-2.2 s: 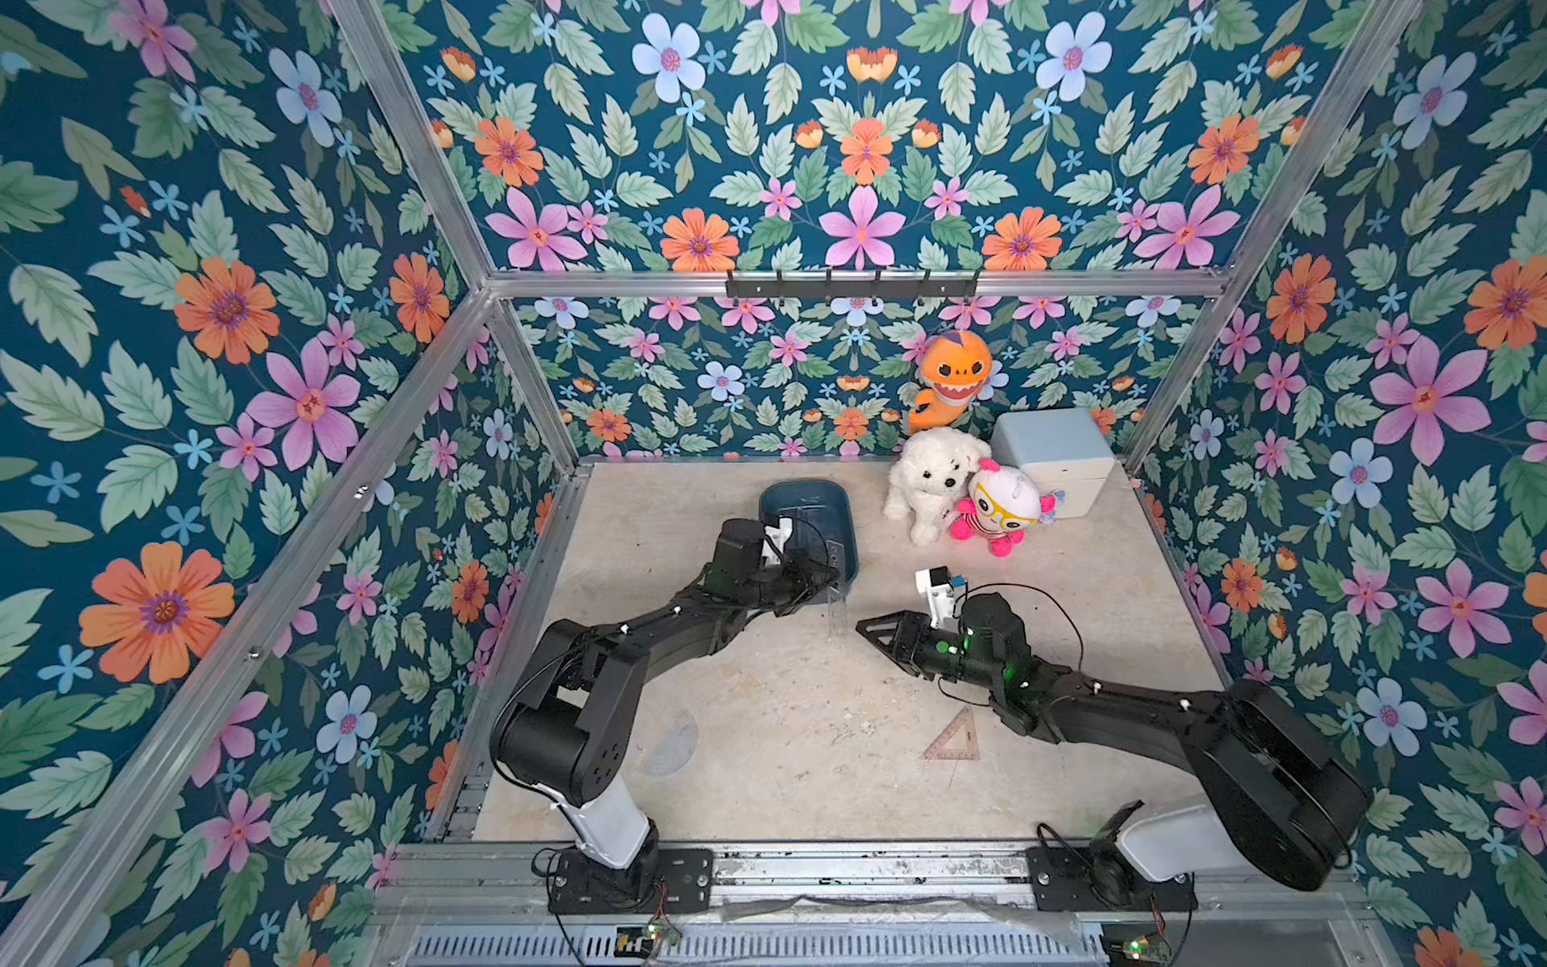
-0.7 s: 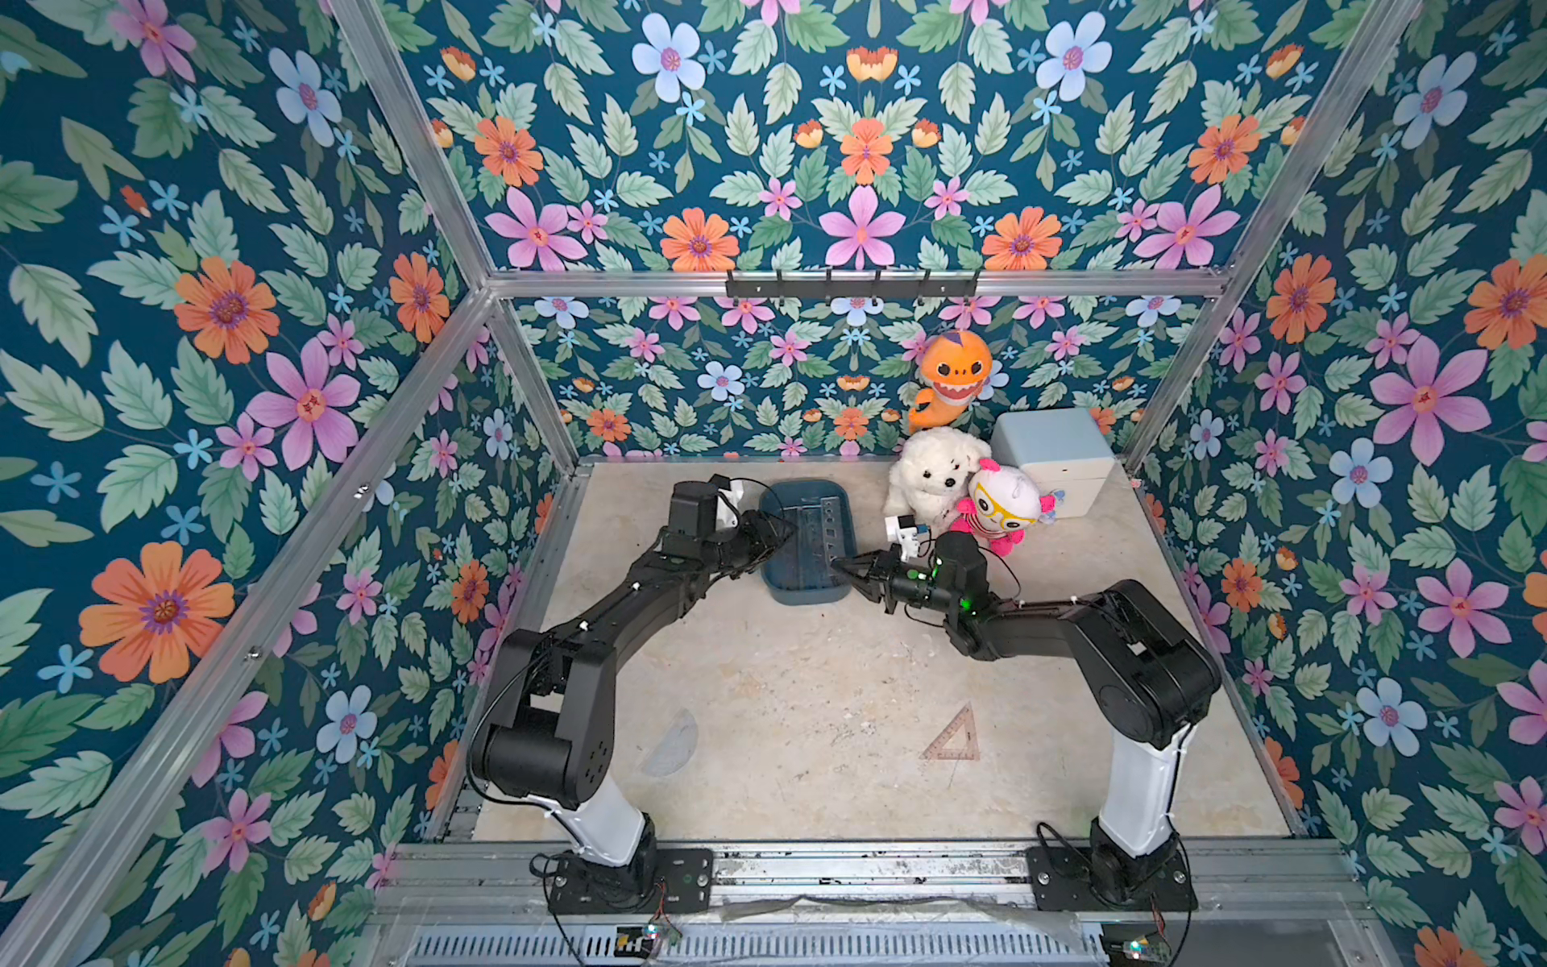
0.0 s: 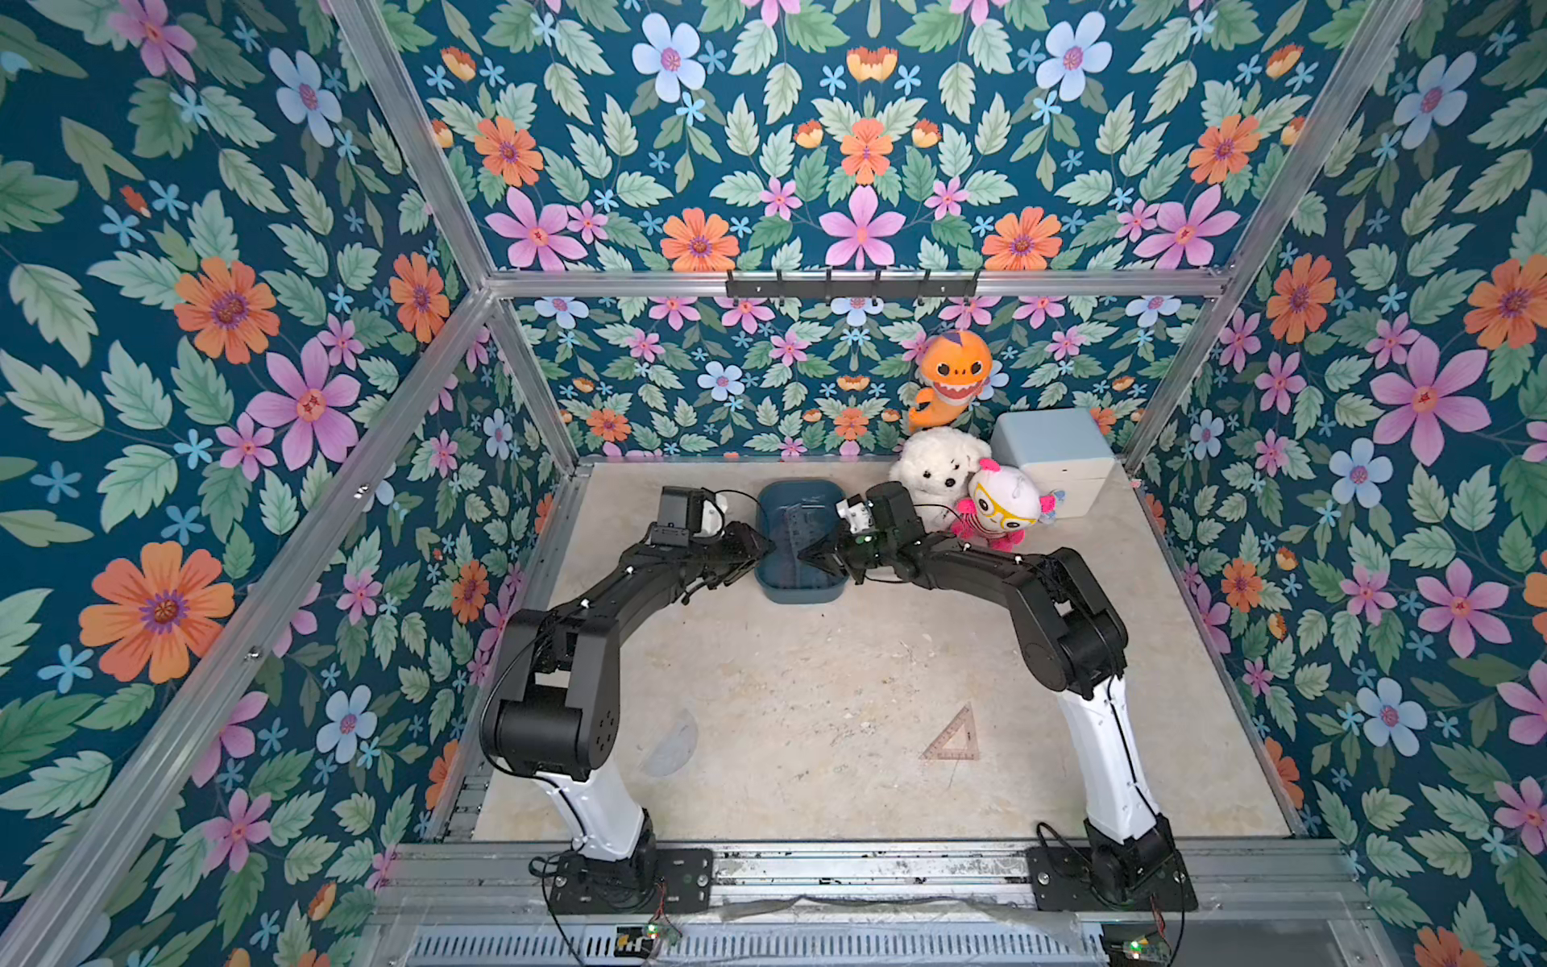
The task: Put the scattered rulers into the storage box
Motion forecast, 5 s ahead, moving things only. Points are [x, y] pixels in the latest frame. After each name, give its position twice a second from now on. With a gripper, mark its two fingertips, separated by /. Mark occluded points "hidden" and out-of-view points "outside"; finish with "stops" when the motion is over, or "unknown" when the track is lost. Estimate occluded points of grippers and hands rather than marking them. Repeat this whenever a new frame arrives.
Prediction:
left gripper: [773, 544]/[766, 554] [760, 545]/[753, 556] [747, 546]/[740, 558] [773, 559]/[765, 569] [773, 560]/[765, 570] [771, 561]/[764, 571] [773, 561]/[766, 571] [790, 556]/[783, 566] [848, 613]/[841, 625] [883, 650]/[876, 662] [886, 657]/[879, 668]
right gripper: [800, 551]/[803, 558] [795, 552]/[798, 560] [790, 554]/[793, 561] [789, 548]/[793, 556] [788, 555]/[794, 562] [786, 558]/[795, 568] [781, 537]/[793, 549] [795, 534]/[805, 546] [892, 654]/[902, 675] [951, 729]/[961, 757] [942, 730]/[952, 757]

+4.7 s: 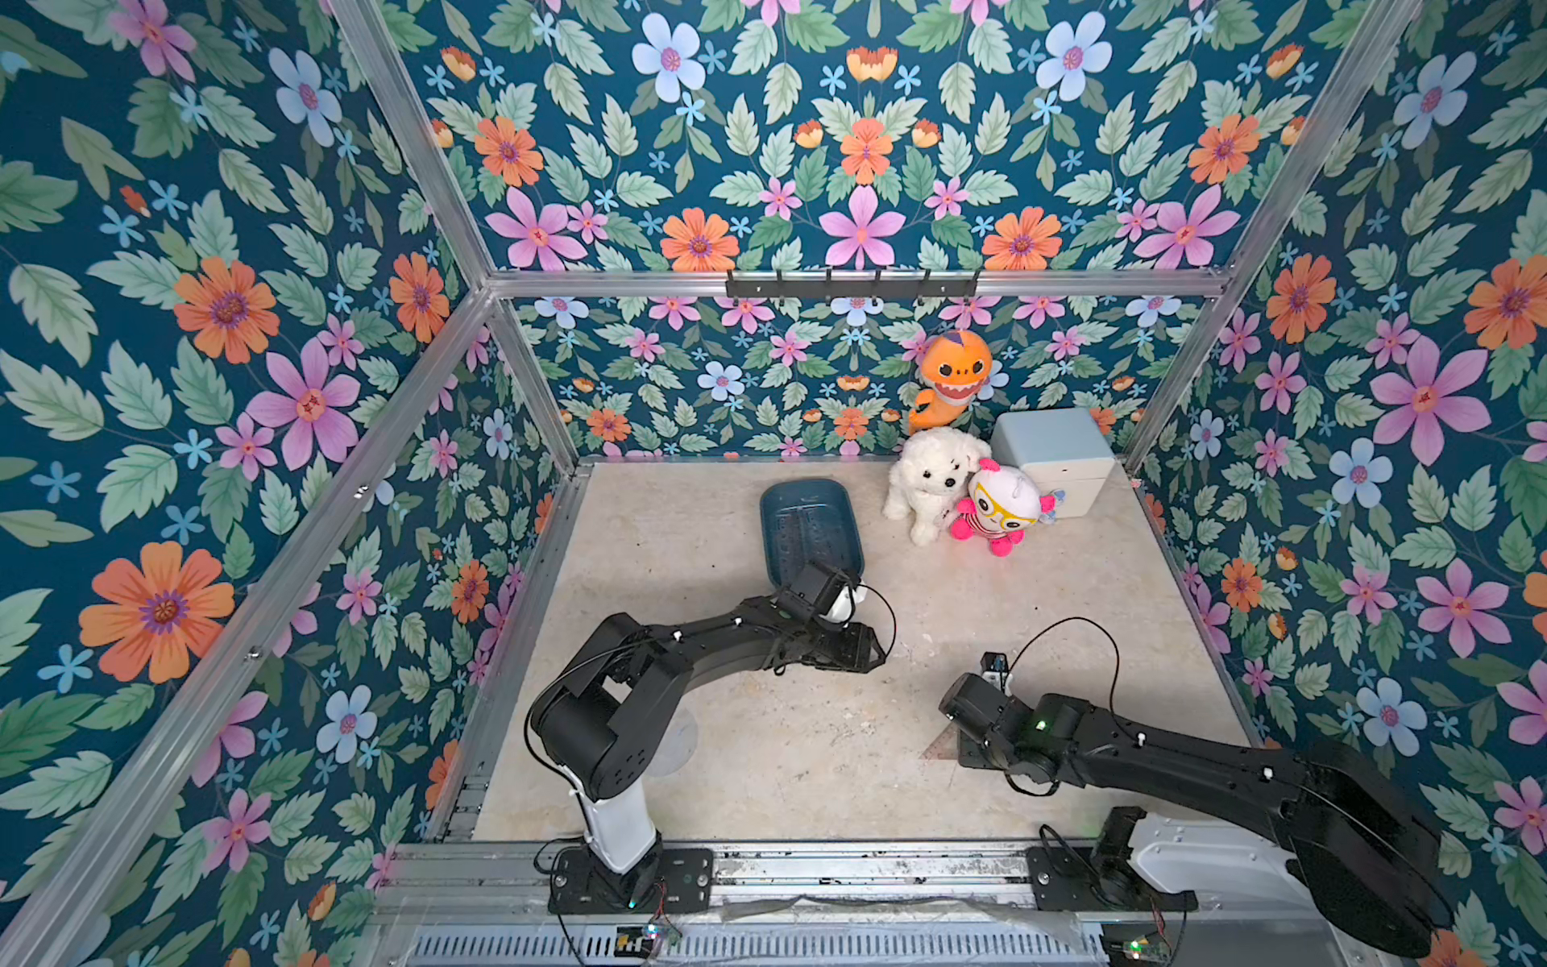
orange triangle ruler: [955, 737] [948, 737] [911, 703] [900, 697] stops
left gripper: [885, 653]/[877, 665] [887, 660]/[880, 670] [882, 662]/[875, 672] [878, 669]/[870, 677] [885, 672]/[877, 679] [885, 674]/[877, 682] [887, 677]/[880, 684] [880, 697]/[873, 705] stops
right gripper: [952, 733]/[962, 762] [935, 728]/[945, 754] [904, 699]/[914, 723] stops

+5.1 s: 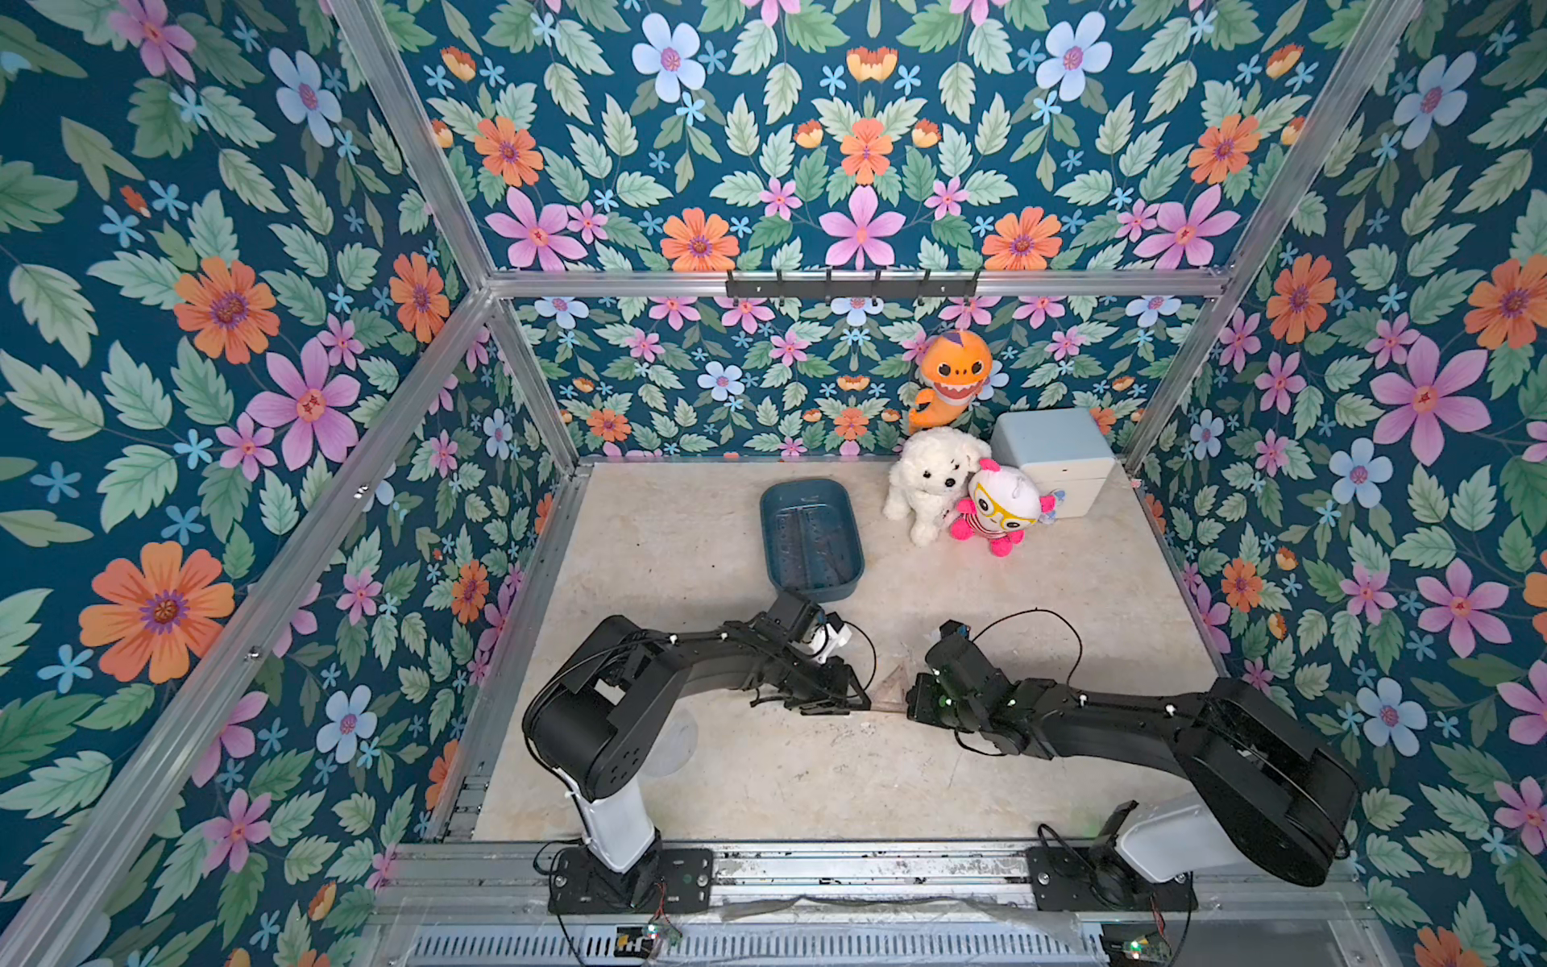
left gripper: [870, 701]/[863, 711] [875, 703]/[868, 711] [877, 705]/[870, 712] [879, 706]/[872, 713] [876, 704]/[869, 711] [874, 704]/[867, 711] [878, 704]/[872, 712] [875, 694]/[870, 702] [873, 684]/[868, 691] [877, 671]/[873, 678] [890, 658]/[885, 666]

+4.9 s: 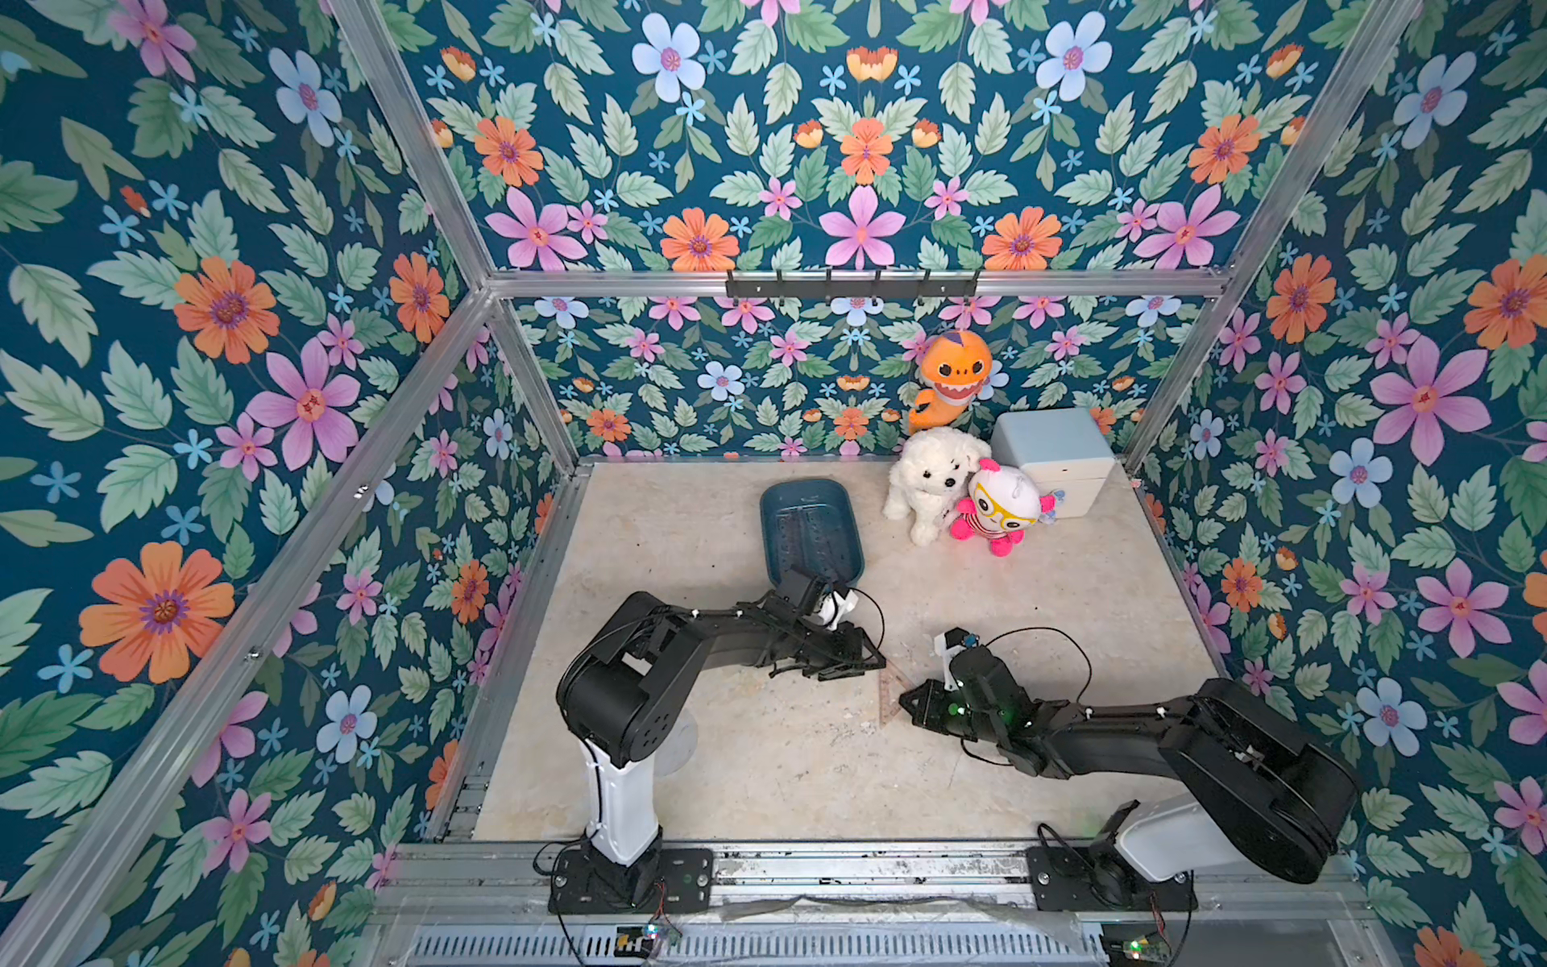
orange triangle ruler: [892, 696] [890, 693] [889, 691] [885, 690] [877, 684] [866, 639] [860, 631] [857, 628] [850, 602] [821, 552] [805, 556]
left gripper: [887, 660]/[882, 667] [898, 653]/[893, 662] [903, 654]/[898, 663] [894, 659]/[889, 666] [880, 653]/[875, 660] [865, 606]/[860, 614] [862, 596]/[857, 605] [853, 593]/[848, 603] [829, 560]/[824, 574] [784, 554]/[776, 571] [757, 558]/[750, 575]
right gripper: [899, 696]/[906, 711] [897, 696]/[904, 708] [897, 697]/[905, 709] [904, 693]/[911, 704] [931, 662]/[935, 672] [890, 627]/[893, 636] [875, 620]/[877, 628] [871, 611]/[873, 618] [862, 583]/[865, 591] [827, 534]/[830, 542] [802, 536]/[807, 544]

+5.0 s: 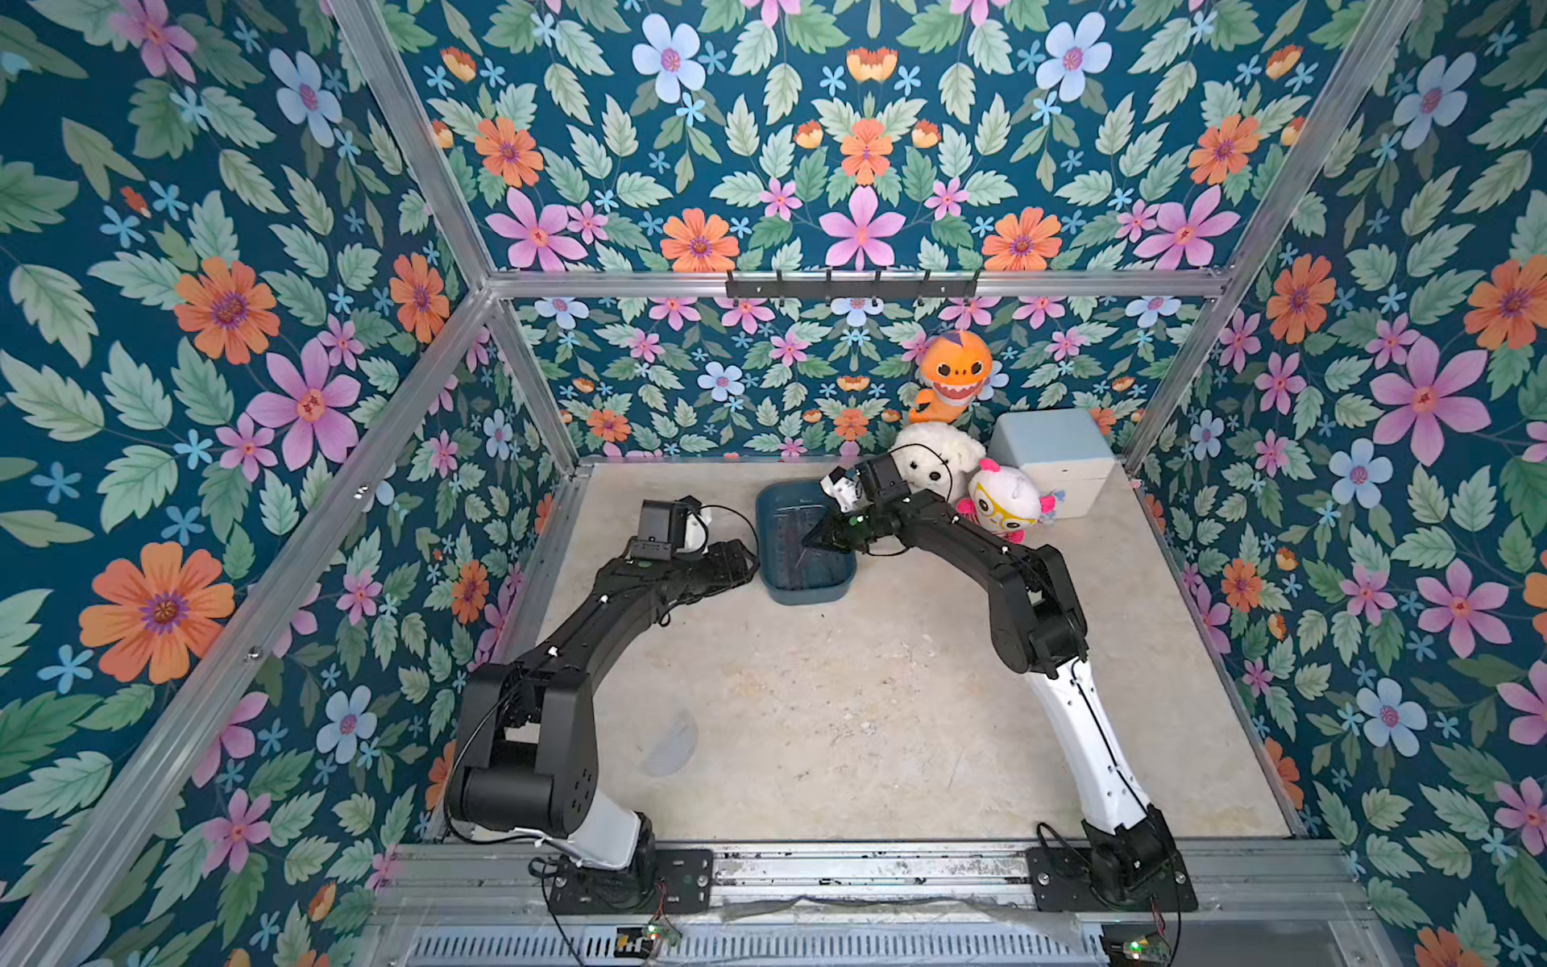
translucent protractor: [672, 745] [672, 745] [672, 746] [669, 753] [666, 758] hidden hidden hidden [808, 753] [795, 753] [795, 758]
left gripper: [757, 558]/[749, 575] [753, 558]/[746, 575] [703, 558]/[696, 575] [627, 586]/[617, 603] [634, 595]/[622, 612] [666, 614]/[652, 631] [733, 638]/[718, 655] [777, 669]/[762, 684] [797, 708]/[783, 720] [793, 702]/[781, 715] [759, 676]/[744, 691]
right gripper: [803, 537]/[807, 544] [800, 535]/[808, 546] [787, 579]/[801, 599] [680, 718]/[707, 744] [651, 756]/[681, 779] [704, 745]/[735, 767] [749, 730]/[781, 753] [789, 736]/[823, 766] [804, 741]/[830, 773] [806, 731]/[827, 763] [788, 763]/[815, 798]

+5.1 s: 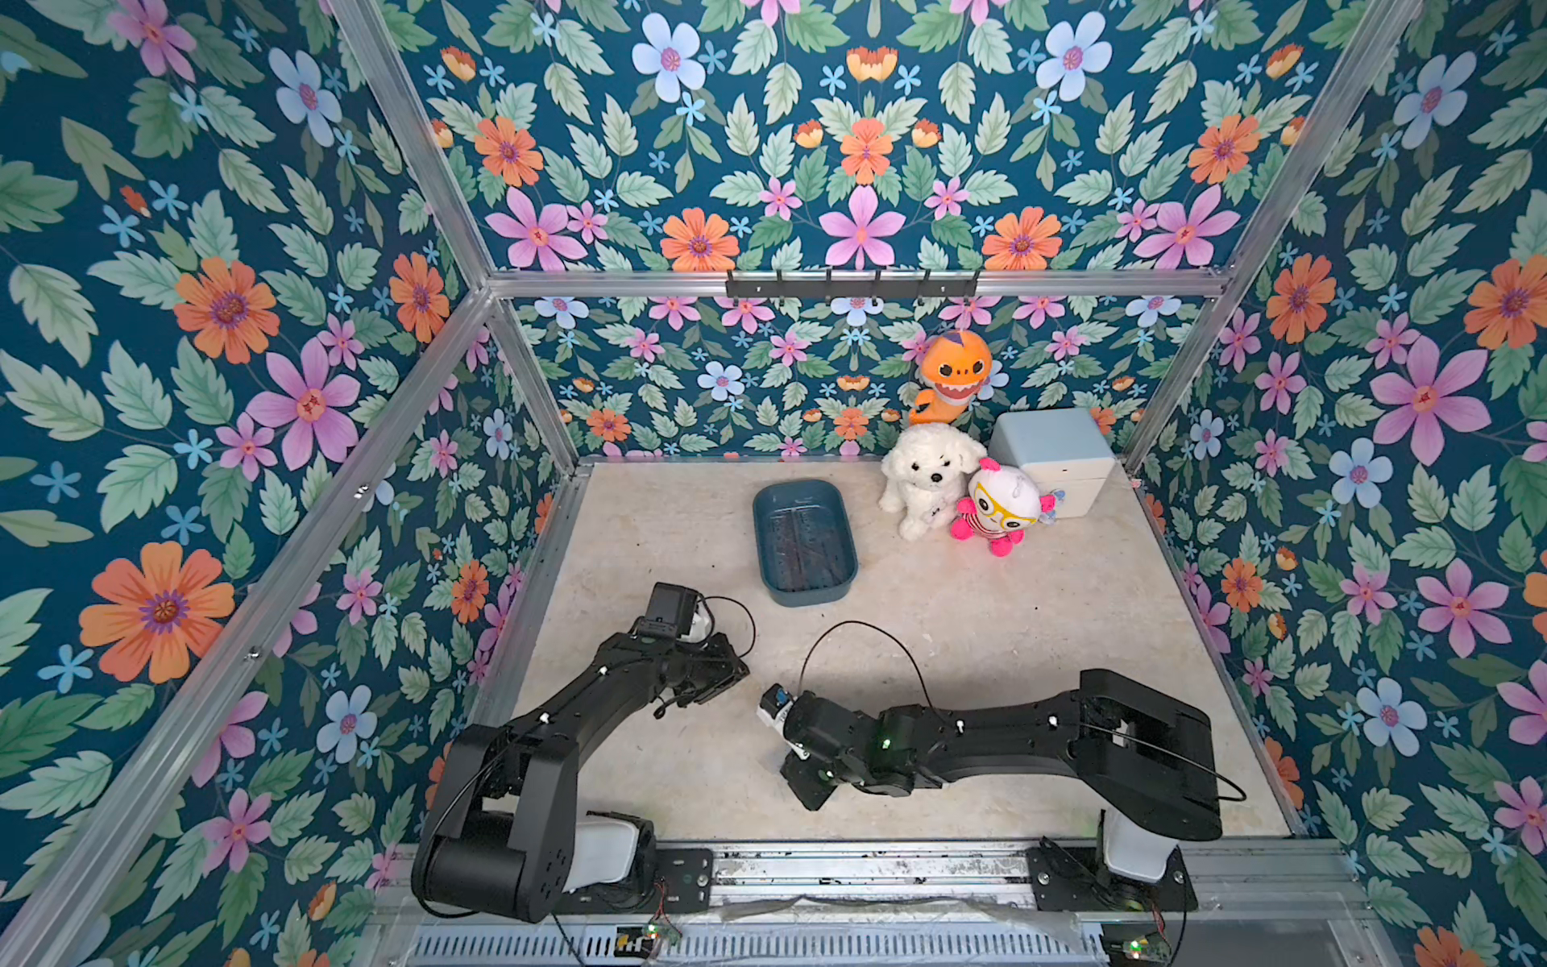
left gripper: [749, 670]/[735, 684] [754, 679]/[740, 694] [756, 682]/[742, 697] [761, 692]/[746, 707] [765, 703]/[751, 718] [765, 707]/[750, 722] [769, 707]/[754, 722] [777, 706]/[762, 720] [785, 704]/[770, 719] [787, 709]/[773, 723] [786, 718]/[773, 730]
right gripper: [783, 771]/[812, 807] [783, 778]/[809, 812] [800, 756]/[824, 788] [805, 738]/[828, 768] [806, 722]/[825, 752] [800, 724]/[820, 754] stops

